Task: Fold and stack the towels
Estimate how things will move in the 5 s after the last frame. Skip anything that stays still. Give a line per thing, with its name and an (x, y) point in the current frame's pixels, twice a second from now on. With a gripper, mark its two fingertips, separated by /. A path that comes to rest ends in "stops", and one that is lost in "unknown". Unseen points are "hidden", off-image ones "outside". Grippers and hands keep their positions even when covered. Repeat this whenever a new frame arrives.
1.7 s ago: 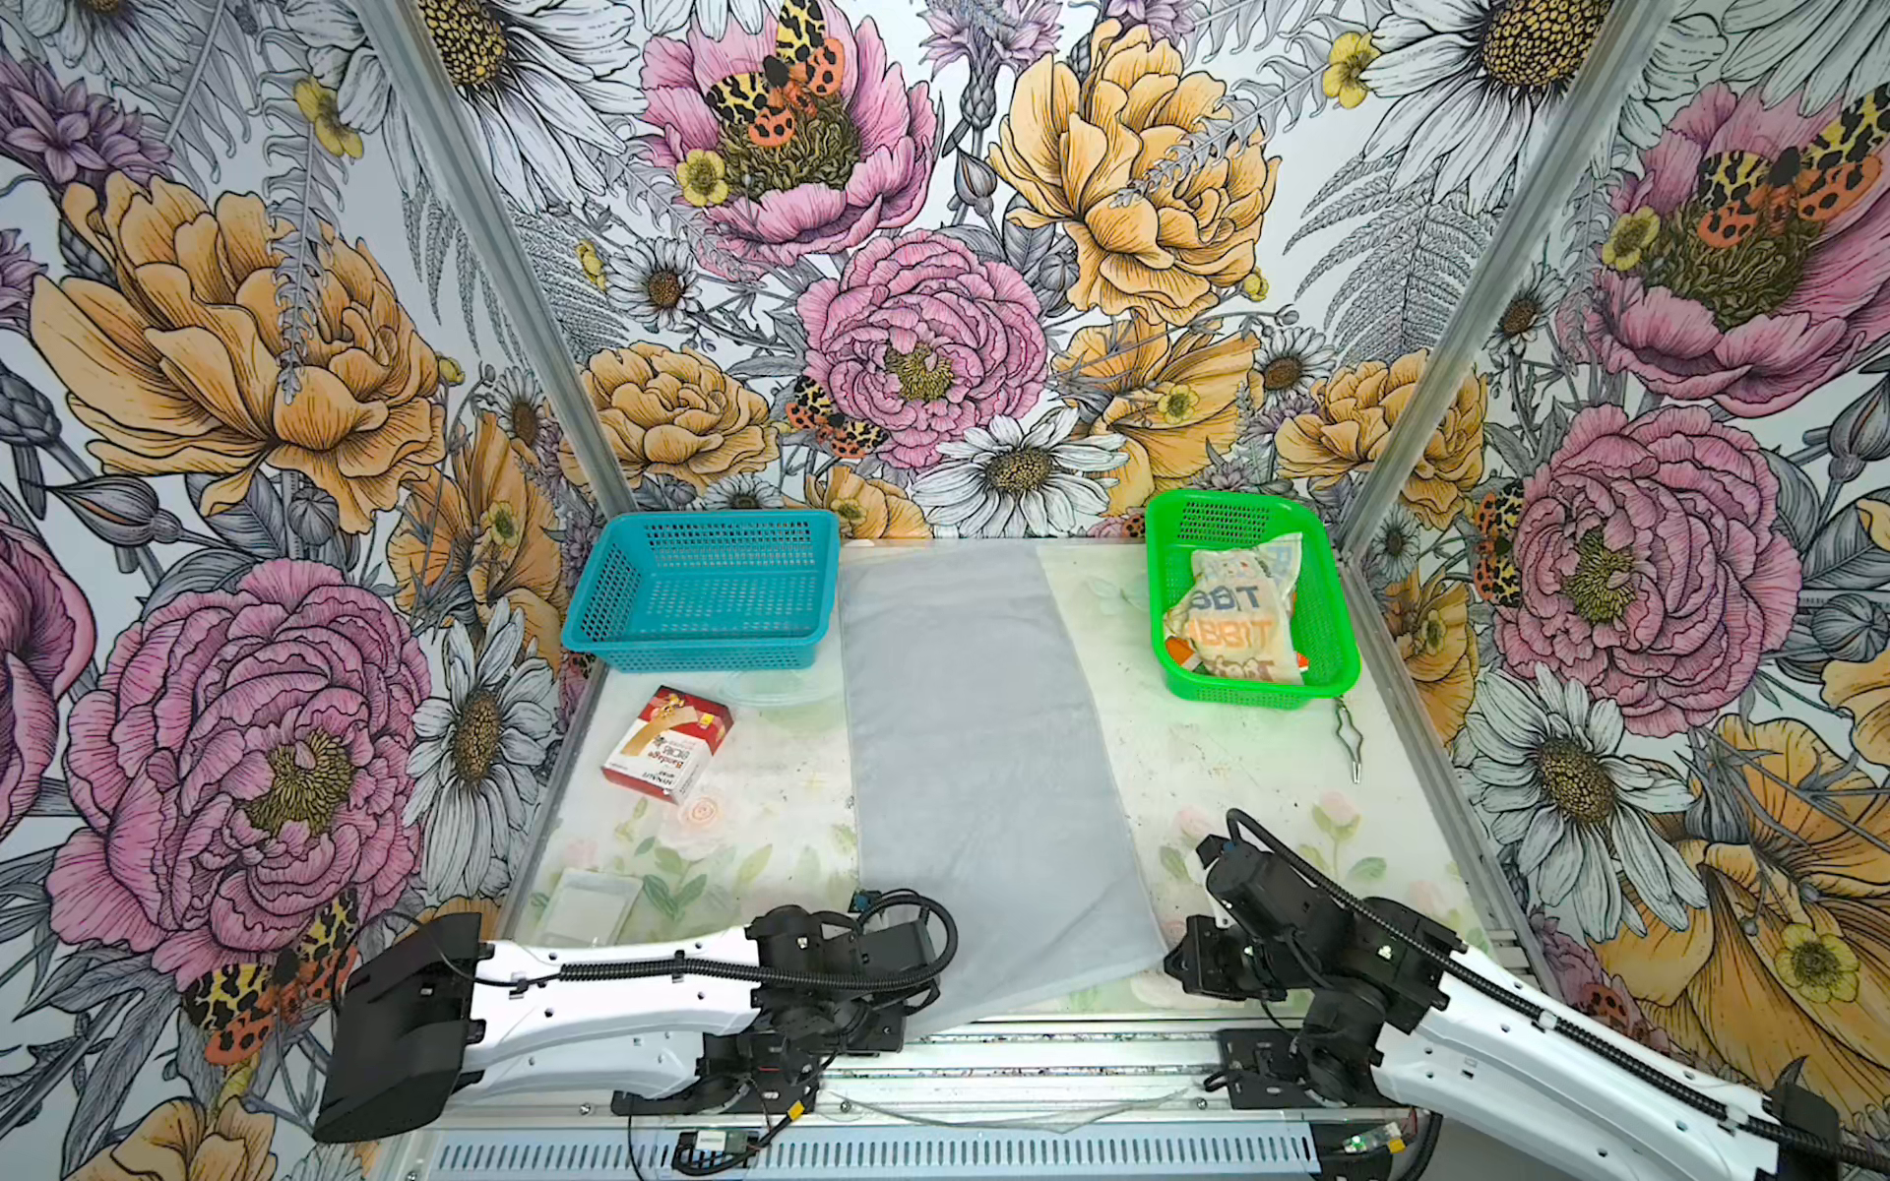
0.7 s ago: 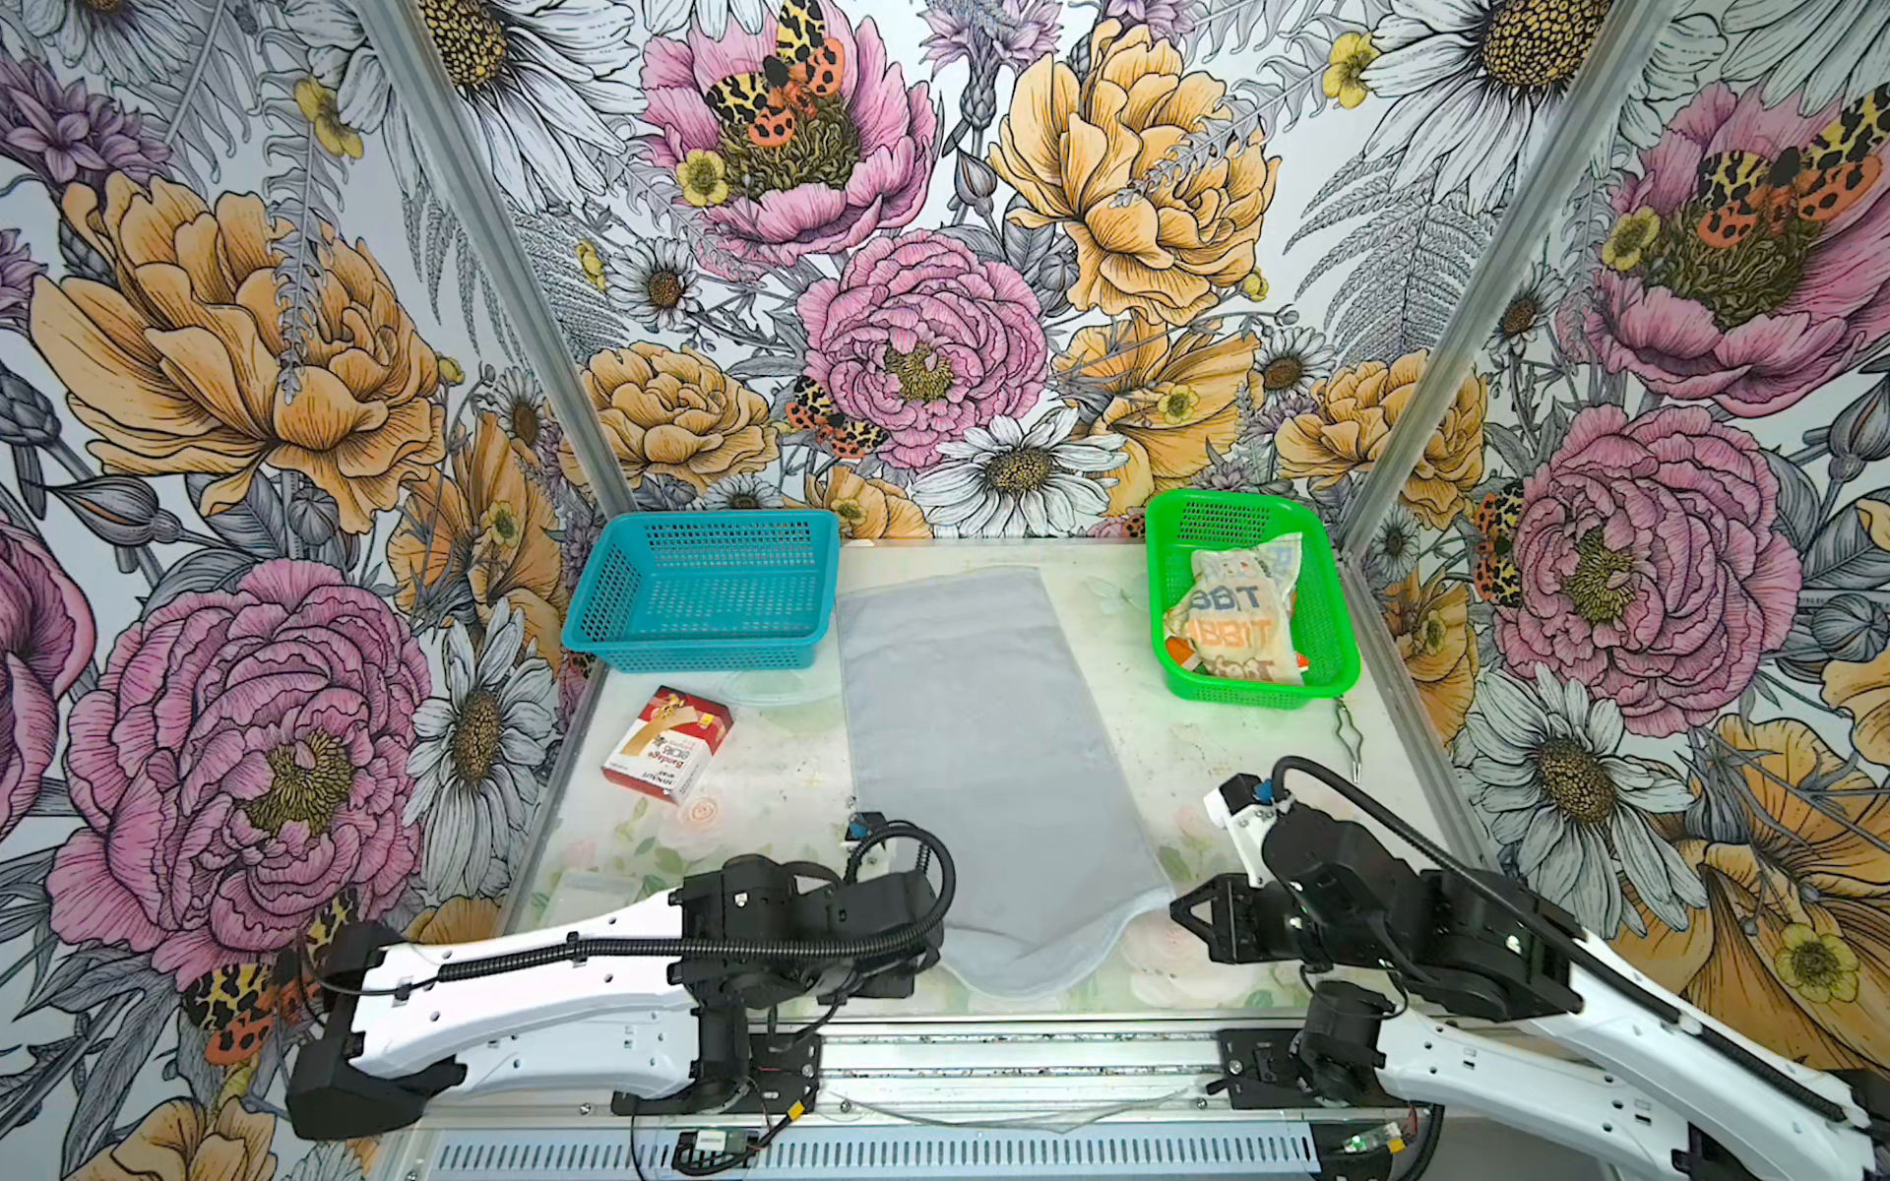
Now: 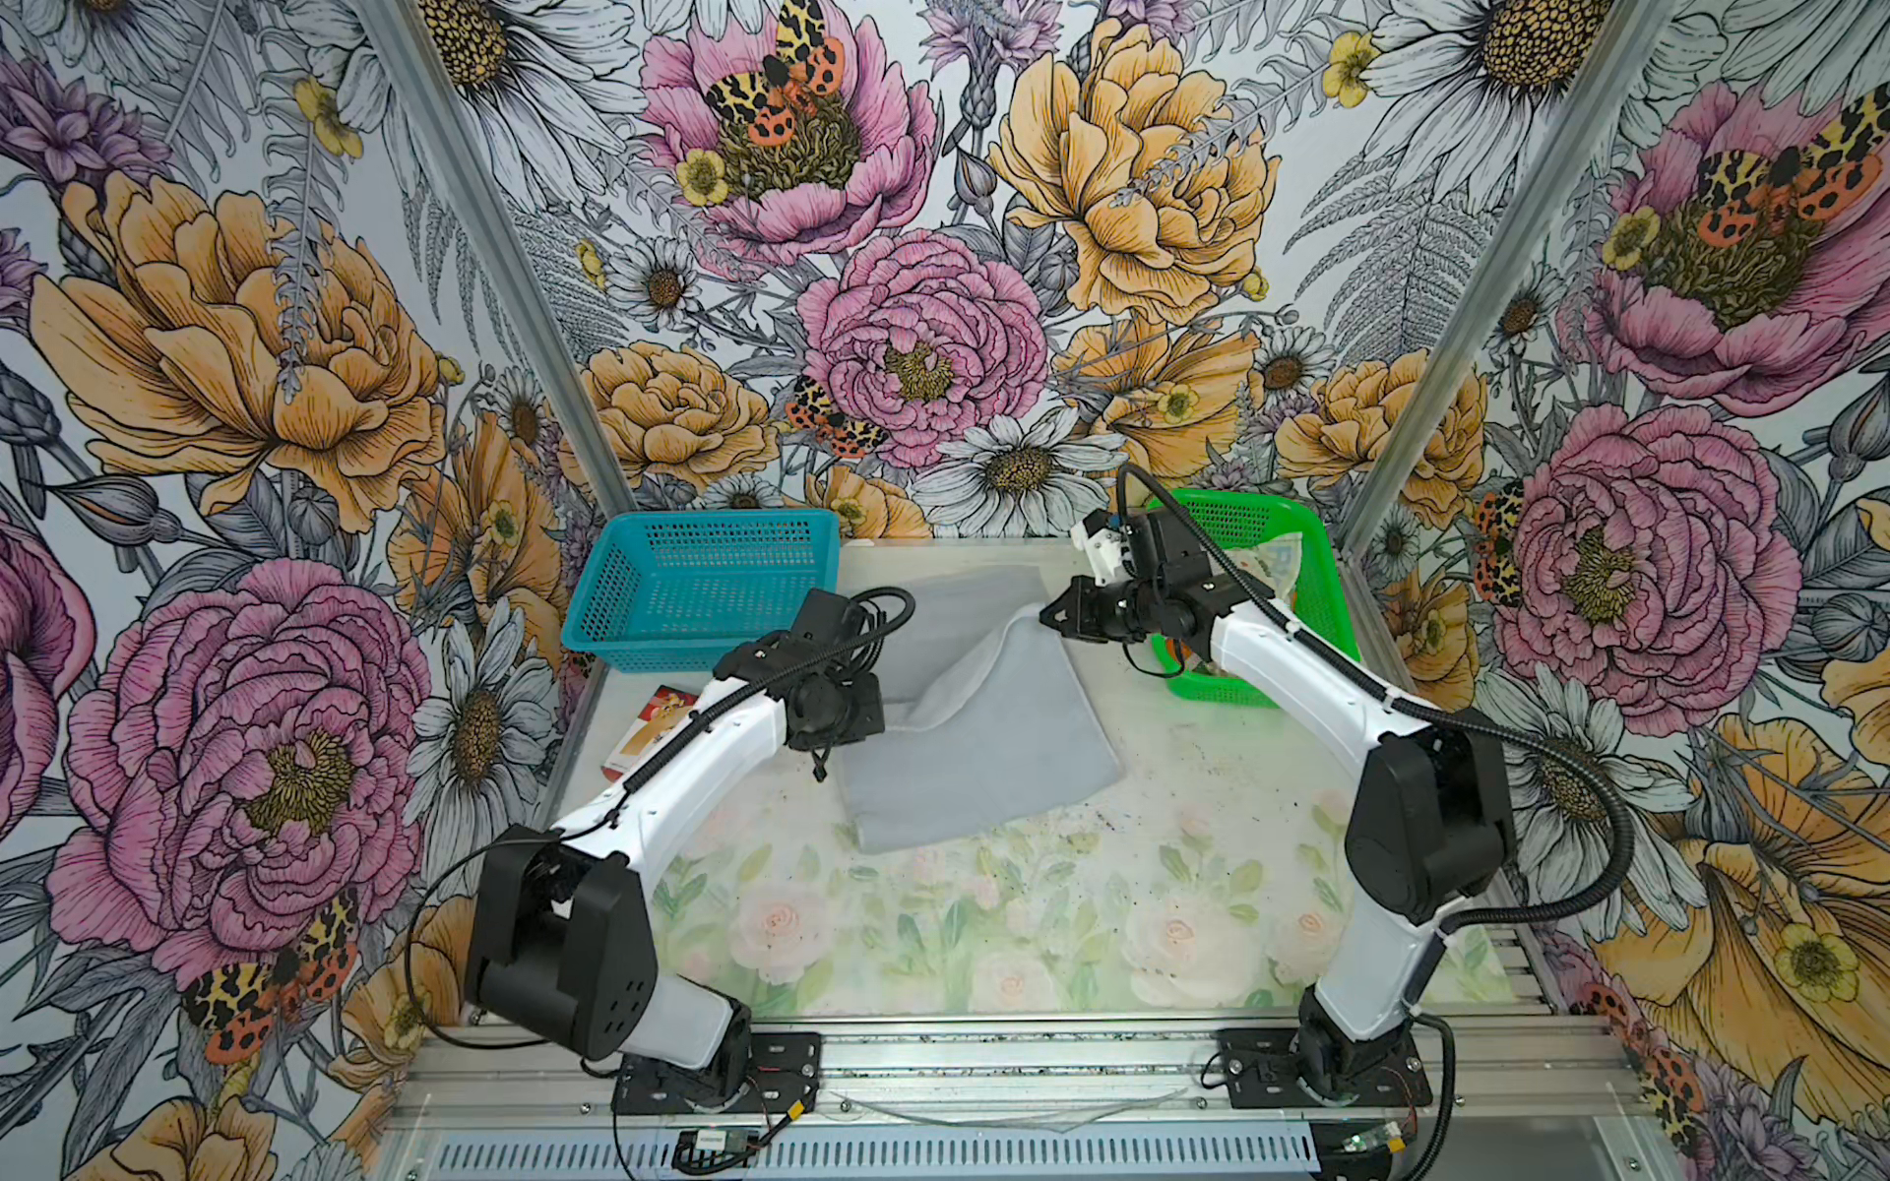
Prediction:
grey towel: (974, 709) (974, 690) (969, 683) (968, 678) (963, 667) (963, 664) (963, 664) (963, 664) (961, 666) (959, 678) (970, 721)
left gripper: (874, 729)/(868, 735) (885, 646)/(879, 652) (883, 609)/(878, 615) (880, 595)/(874, 601) (882, 577)/(875, 583) (868, 566)/(896, 563) (849, 696)/(884, 690) (833, 760)/(865, 753) (842, 766)/(867, 759) (852, 789)/(864, 786) (862, 834)/(874, 830)
right gripper: (1039, 614)/(1043, 620) (1037, 562)/(1040, 568) (1024, 555)/(1027, 561) (1025, 555)/(1028, 562) (1034, 561)/(1038, 570) (1042, 560)/(1057, 578) (1068, 657)/(1086, 676) (1076, 719)/(1094, 735) (1081, 728)/(1095, 740) (1092, 748)/(1097, 757) (1115, 805)/(1118, 814)

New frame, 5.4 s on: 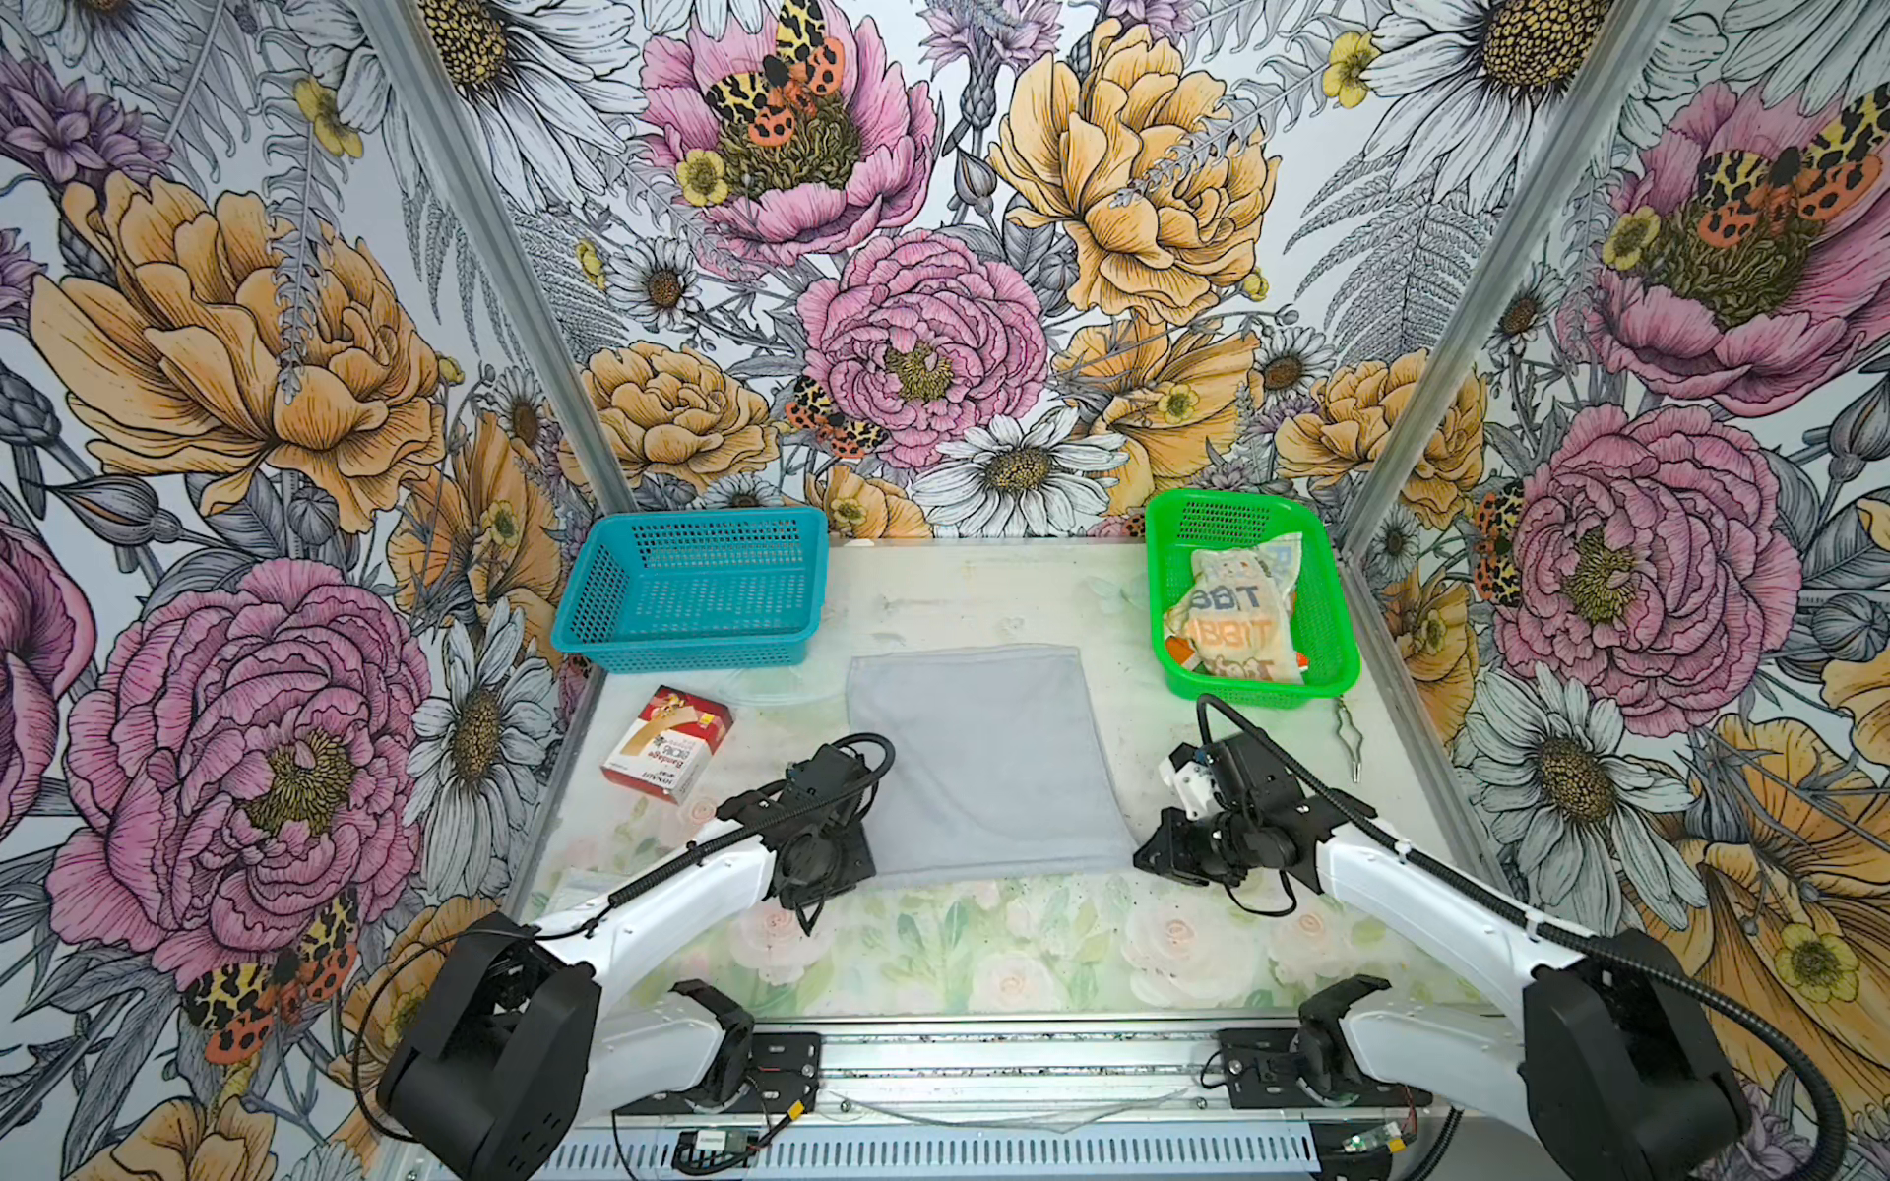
grey towel: (983, 765) (991, 809) (992, 818) (992, 818) (989, 818) (979, 778) (980, 754) stops
left gripper: (862, 880)/(874, 874) (862, 946)/(874, 940) (865, 960)/(877, 954) (874, 954)/(886, 948) (874, 939)/(883, 933) (850, 843)/(858, 837) (856, 743)/(865, 738) (862, 715)/(871, 709) (856, 708)/(871, 700) (869, 703)/(900, 695) (877, 729)/(910, 720)
right gripper: (1134, 856)/(1137, 865) (1146, 908)/(1149, 917) (1149, 909)/(1155, 921) (1125, 918)/(1131, 927) (1116, 895)/(1119, 903) (1082, 764)/(1087, 773) (1070, 703)/(1076, 712) (1066, 691)/(1072, 700) (1064, 680)/(1072, 689) (1065, 656)/(1081, 674) (998, 712)/(1019, 723)

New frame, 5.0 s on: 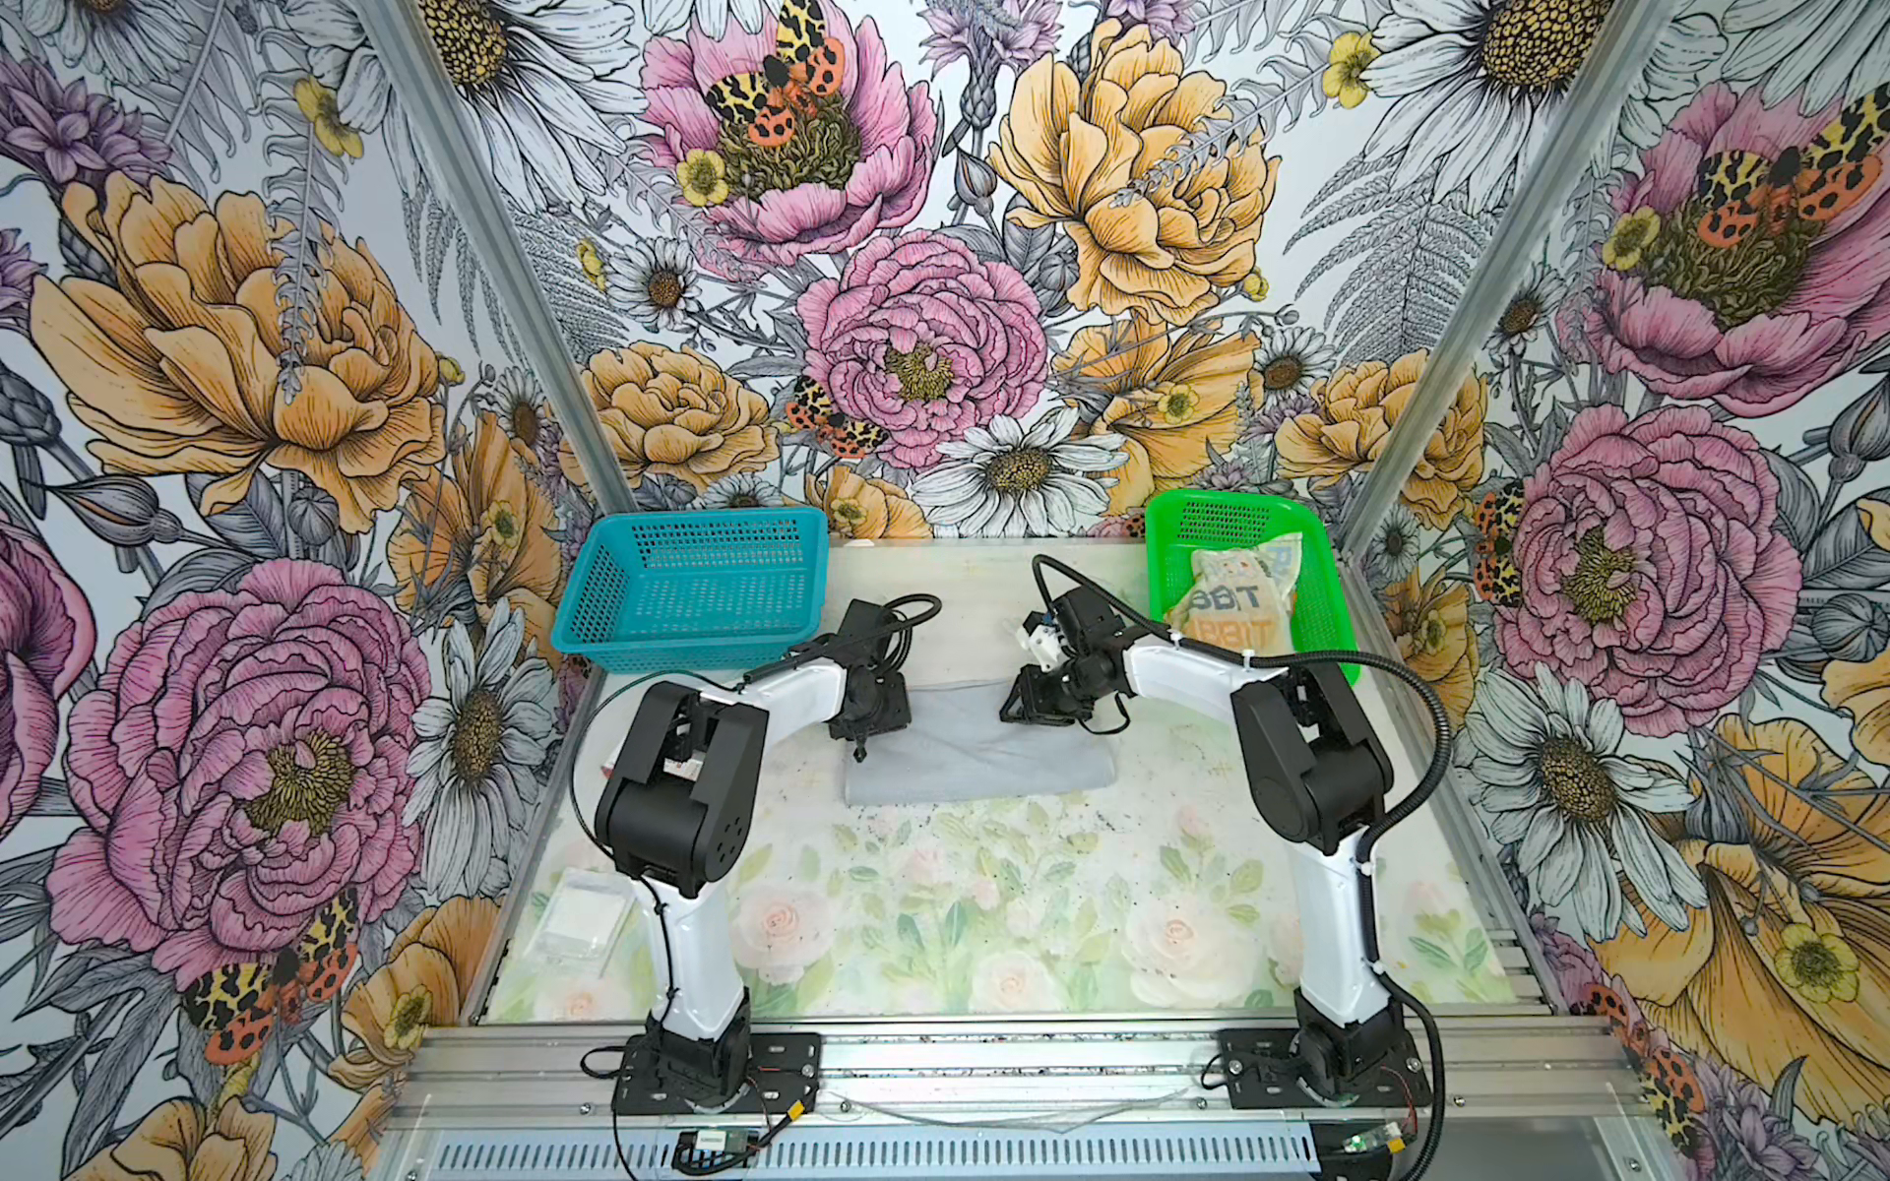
grey towel: (978, 741) (974, 732) (974, 732) (974, 732) (975, 732) (969, 722) (928, 671) (891, 634) (861, 617) (830, 600) (812, 594)
left gripper: (877, 729)/(910, 720) (874, 715)/(907, 706) (827, 741)/(856, 726) (856, 700)/(872, 730) (871, 698)/(888, 720) (888, 687)/(902, 700) (853, 625)/(866, 628) (824, 579)/(836, 577) (801, 559)/(813, 558) (778, 538)/(790, 538) (731, 541)/(743, 544)
right gripper: (998, 712)/(1019, 723) (1043, 694)/(1063, 709) (1048, 697)/(1069, 709) (1062, 713)/(1084, 727) (1060, 738)/(1084, 750) (1058, 734)/(1083, 747) (1046, 713)/(1078, 730) (1044, 706)/(1079, 728) (1055, 722)/(1091, 747) (1067, 738)/(1102, 767) (1067, 743)/(1102, 771)

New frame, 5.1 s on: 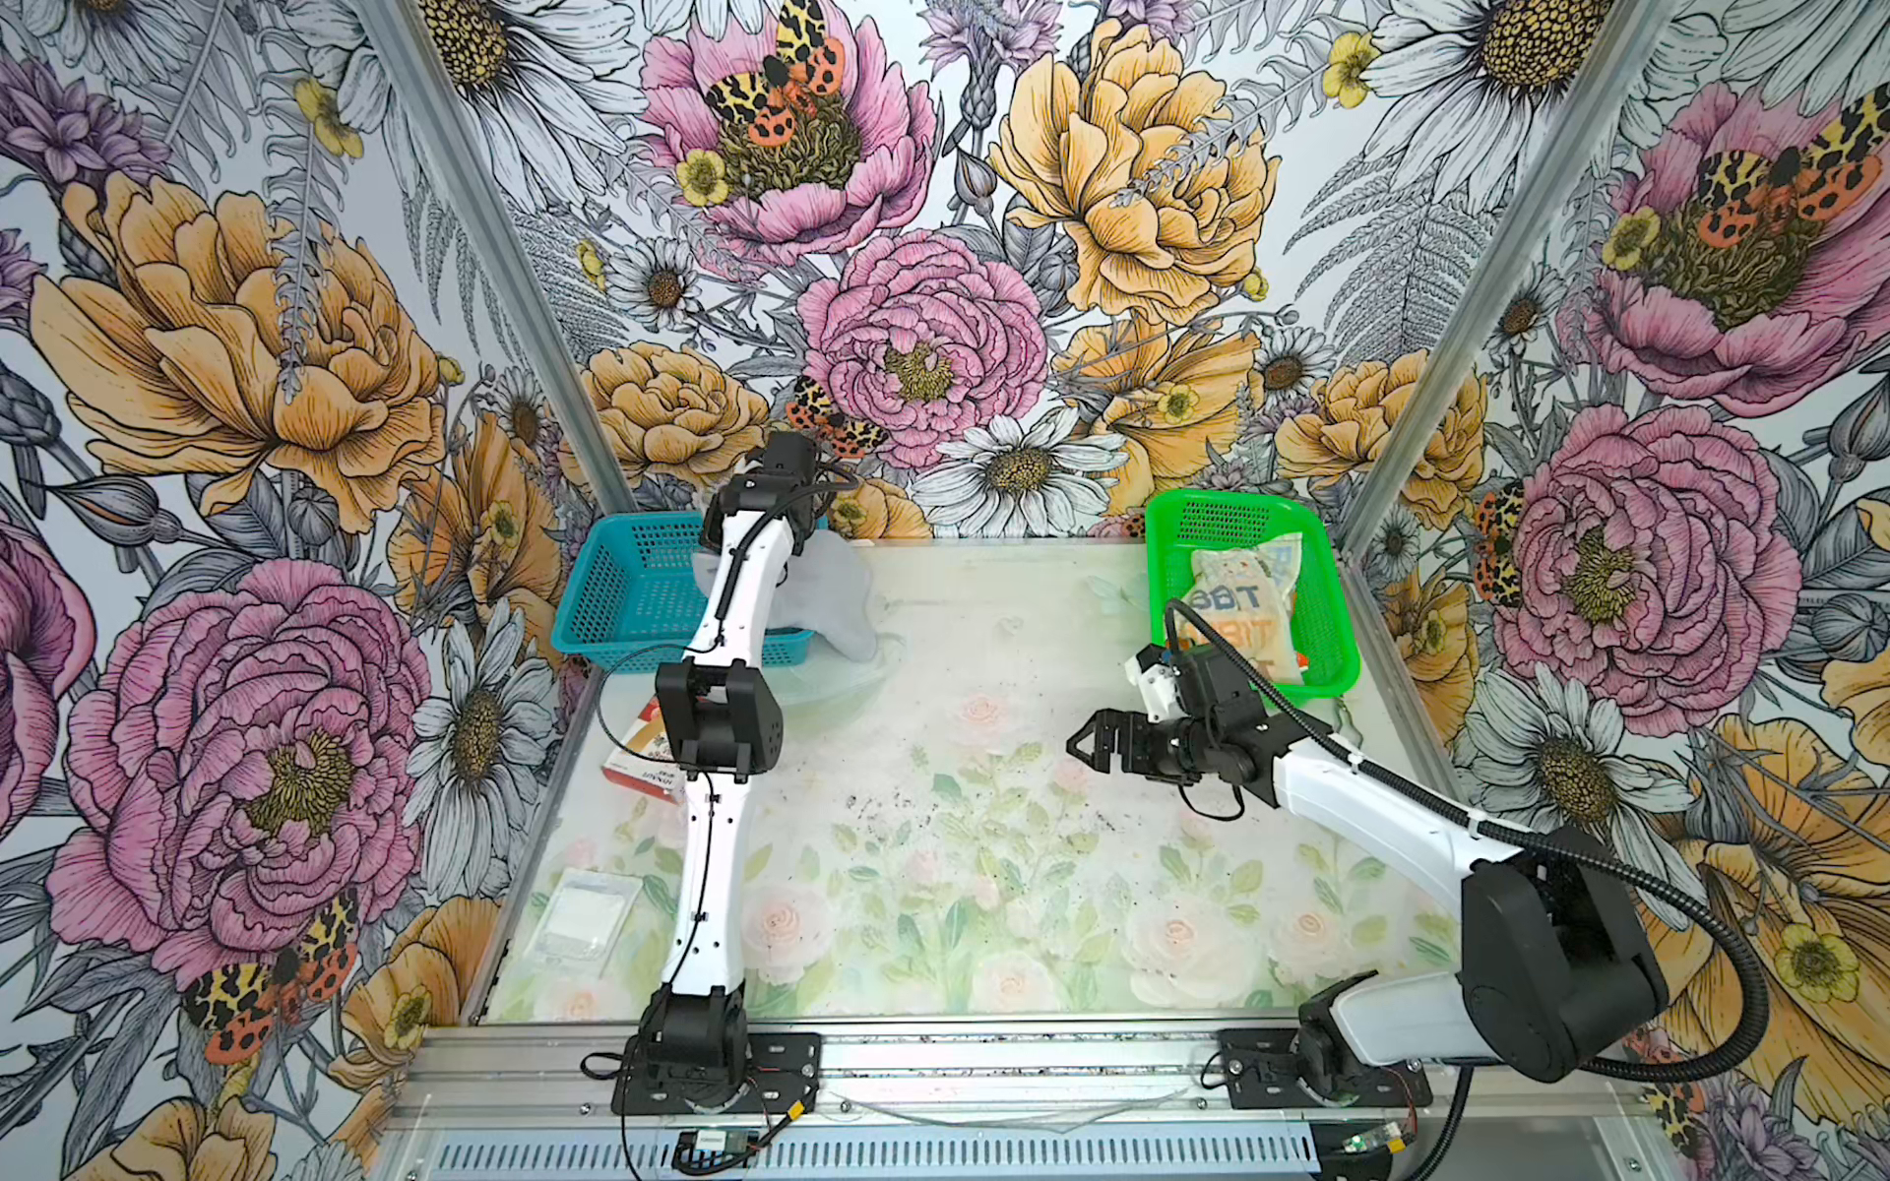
grey towel: (809, 593) (803, 590) (759, 582) (744, 584) (727, 596) (718, 596) (700, 599) (719, 601) (747, 602) stops
teal basket: (694, 585) (694, 585) (688, 588) (688, 588) (688, 588) (688, 588) (688, 588) (709, 589) (742, 590) stops
left gripper: (720, 543)/(732, 546) (712, 549)/(720, 555) (638, 564)/(650, 567) (627, 542)/(639, 545) (635, 552)/(647, 555) (626, 540)/(638, 543) (611, 564)/(635, 585) (729, 565)/(759, 576) (820, 557)/(858, 554) (886, 551)/(922, 556) (1056, 613)/(1079, 639)
right gripper: (1066, 744)/(1101, 771) (1063, 744)/(1099, 771) (1048, 747)/(1084, 771) (1035, 740)/(1070, 763) (1010, 735)/(1045, 756) (1004, 741)/(1039, 759) (1001, 741)/(1036, 762) (1002, 745)/(1039, 766) (1050, 715)/(1083, 750) (1138, 654)/(1161, 697) (1221, 599)/(1237, 630)

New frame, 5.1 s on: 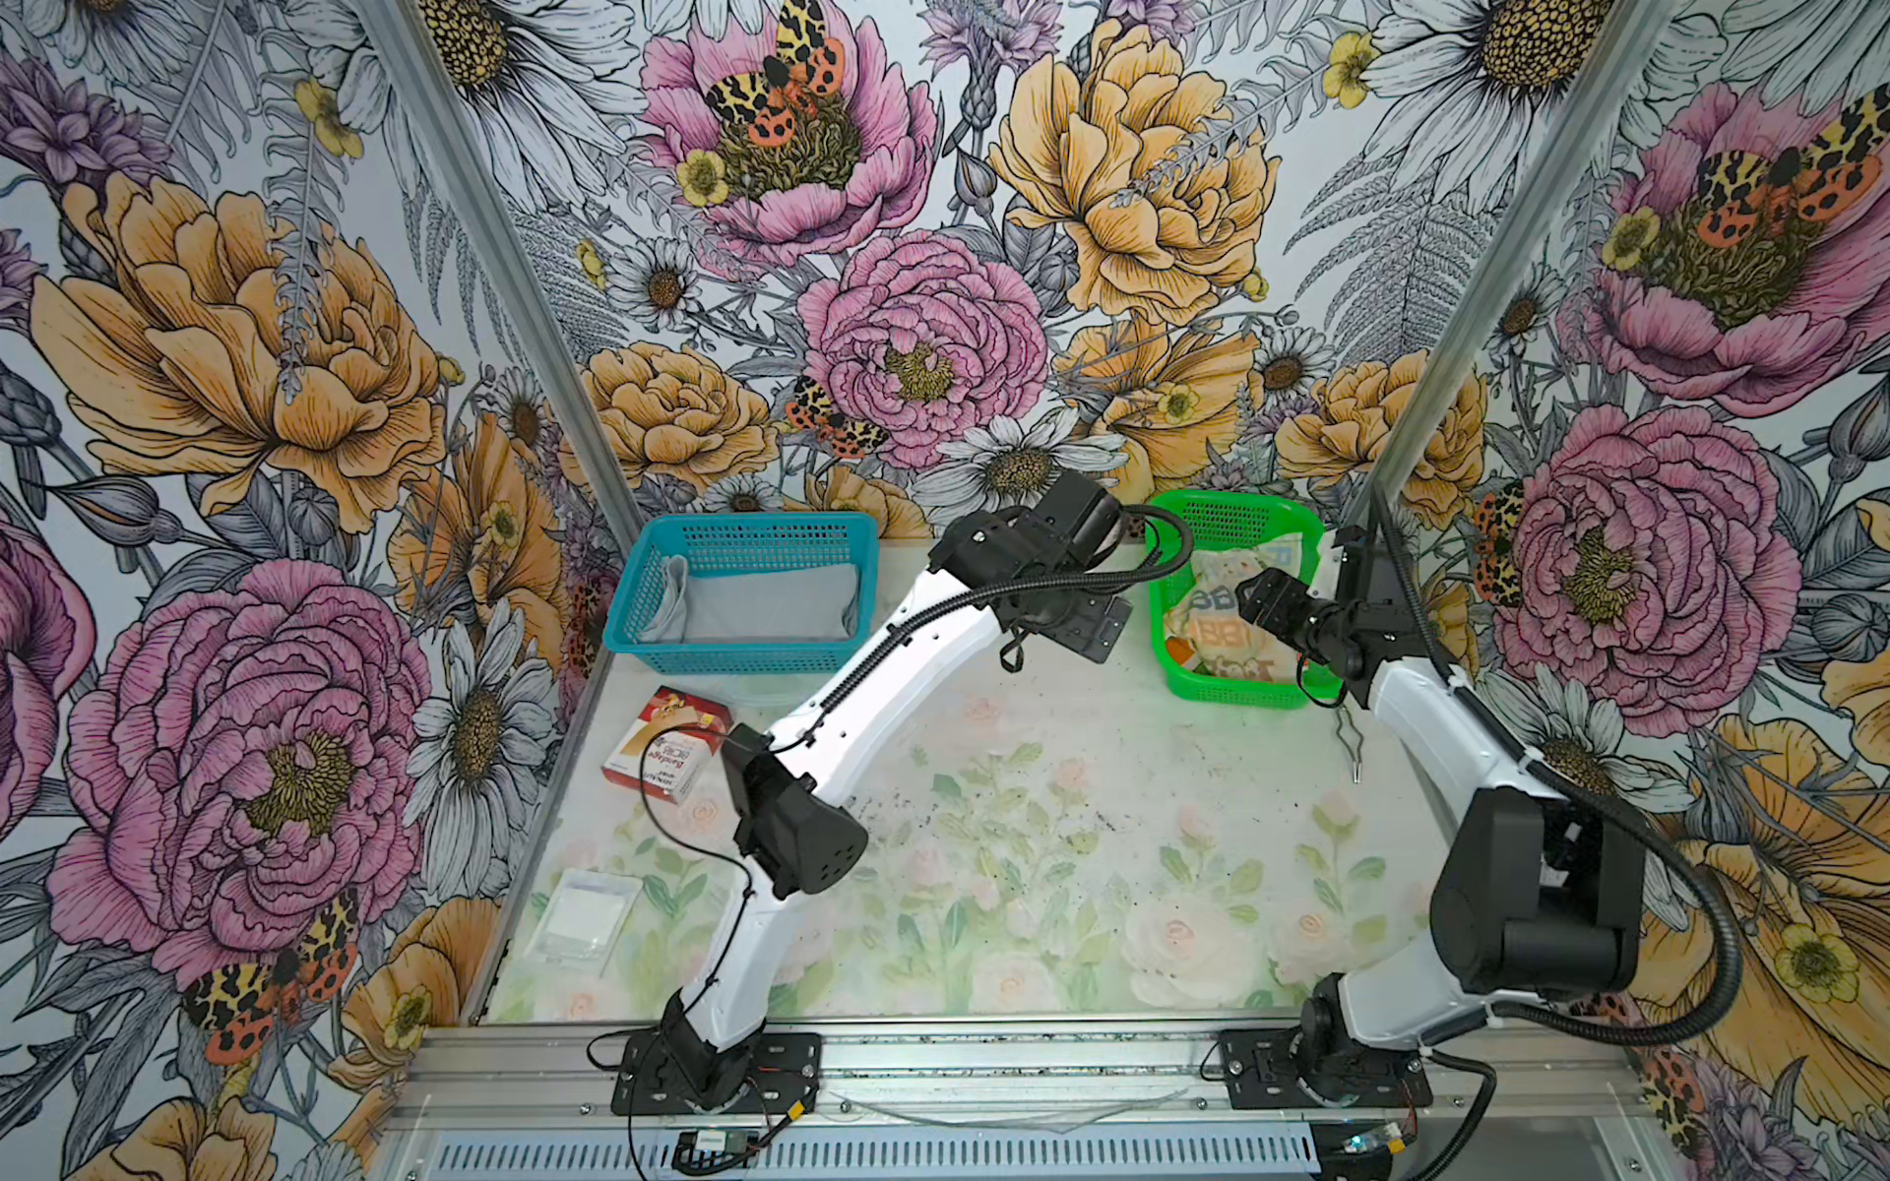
towel with printed letters: (1237, 608) (1237, 608) (1235, 609) (1233, 611) (1222, 578) (1222, 551) (1243, 591) (1220, 597) stops
left gripper: (1090, 626)/(1110, 655) (1045, 741)/(1010, 797) (1047, 732)/(1011, 792) (1048, 724)/(1012, 787) (1042, 714)/(1006, 780) (1029, 708)/(994, 775) (1027, 718)/(994, 782) (1031, 720)/(998, 782) (1027, 720)/(995, 783) stops
right gripper: (1237, 588)/(1252, 617) (1237, 558)/(1252, 579) (1232, 559)/(1245, 575) (1227, 560)/(1237, 571) (1222, 511)/(1230, 520) (1226, 480)/(1233, 489) (1251, 523)/(1264, 536) (1238, 512)/(1258, 536) (1221, 518)/(1239, 540) (1204, 582)/(1222, 599) (1216, 583)/(1231, 599)

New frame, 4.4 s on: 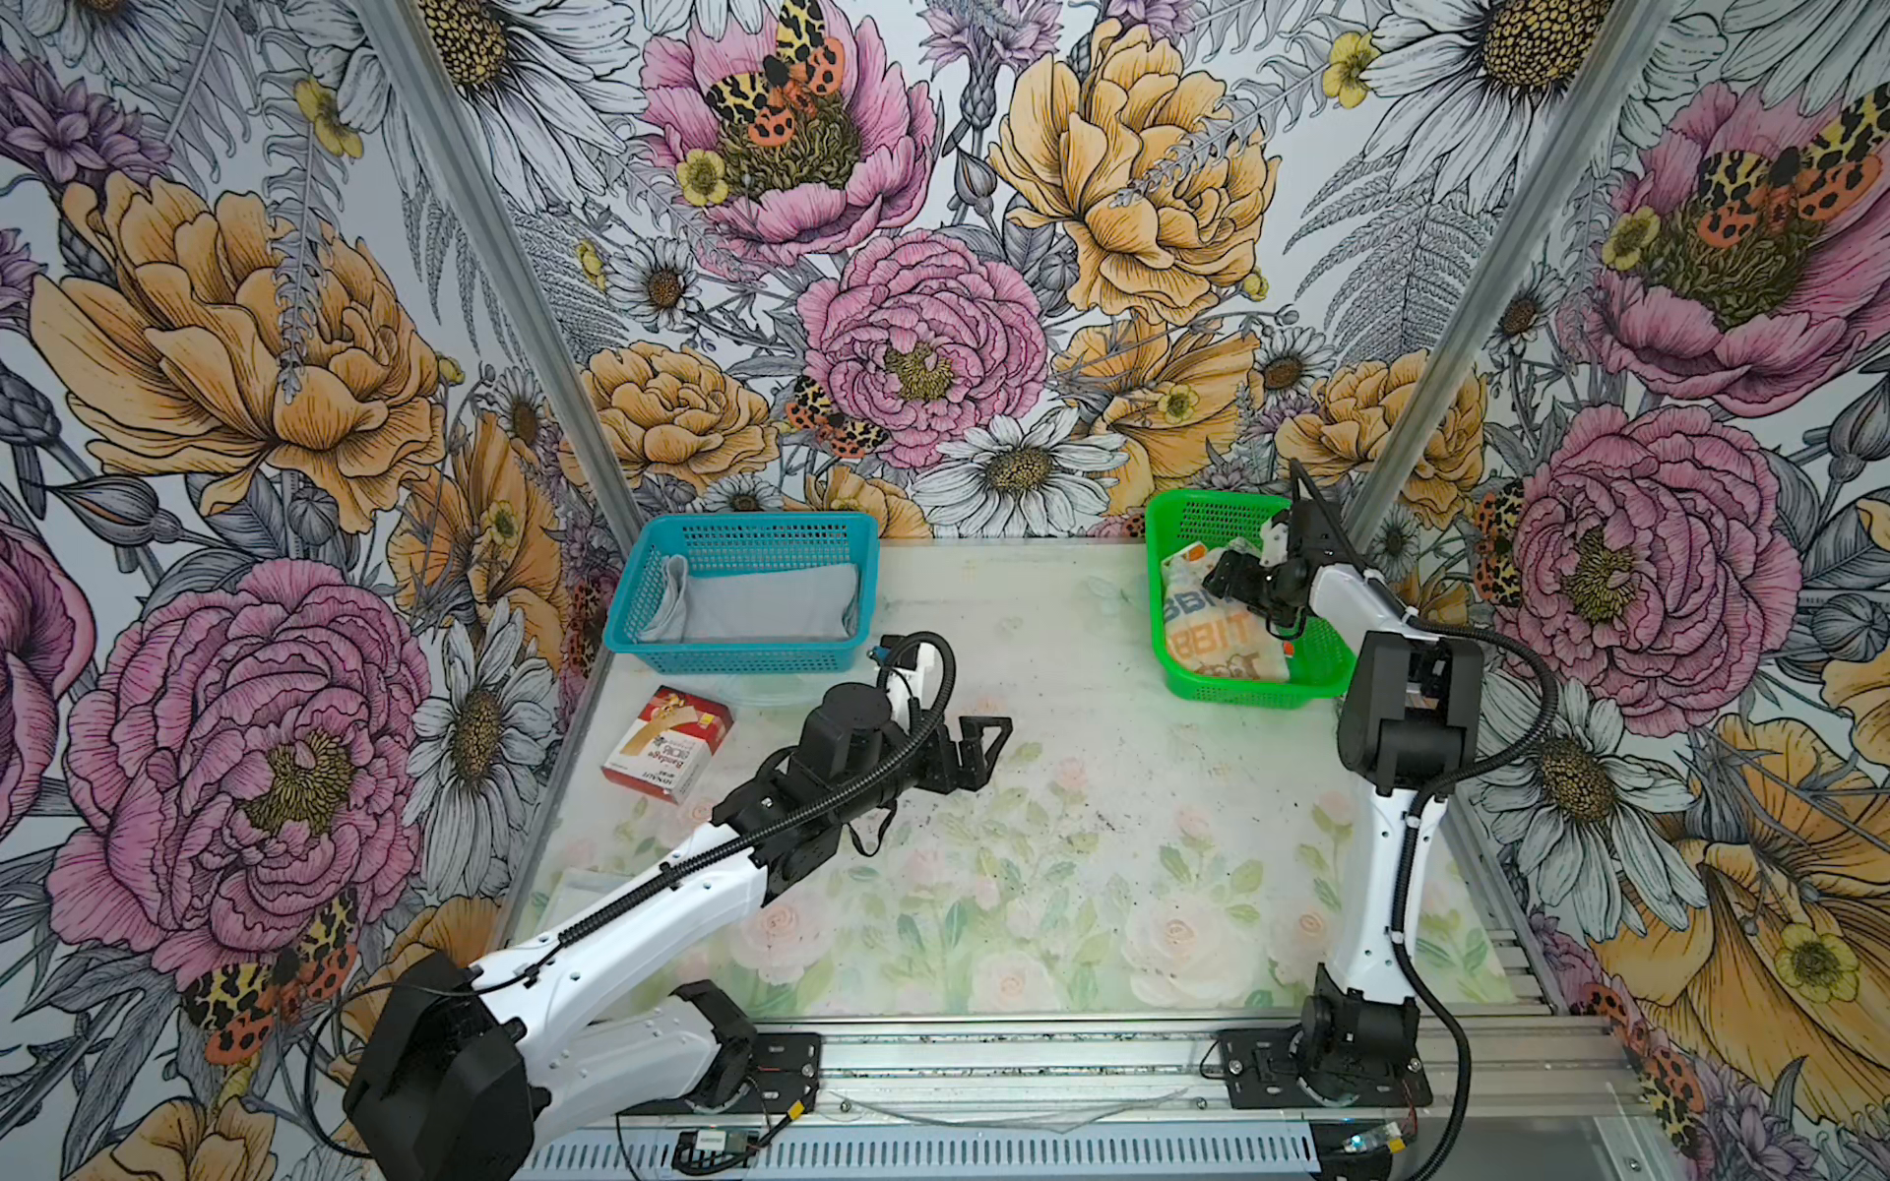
towel with printed letters: (1220, 608) (1220, 608) (1220, 608) (1220, 608) (1220, 608) (1220, 608) (1220, 608) (1220, 608) (1217, 590) (1096, 534) (1058, 768)
left gripper: (1013, 720)/(983, 785) (1015, 721)/(984, 786) (1017, 723)/(986, 787) (1018, 724)/(986, 789) (1016, 726)/(986, 791) (1013, 723)/(983, 788) (1013, 723)/(983, 788) (1007, 729)/(978, 794) (992, 726)/(966, 794) (948, 717)/(924, 797) (937, 772)/(922, 838)
right gripper: (1202, 582)/(1220, 599) (1213, 583)/(1229, 599) (1225, 584)/(1239, 599) (1232, 578)/(1245, 595) (1222, 552)/(1238, 578) (1221, 585)/(1241, 608) (1237, 588)/(1249, 602) (1234, 593)/(1243, 605) (1202, 511)/(1211, 520) (1051, 466)/(1054, 475) (1063, 874)/(1076, 890)

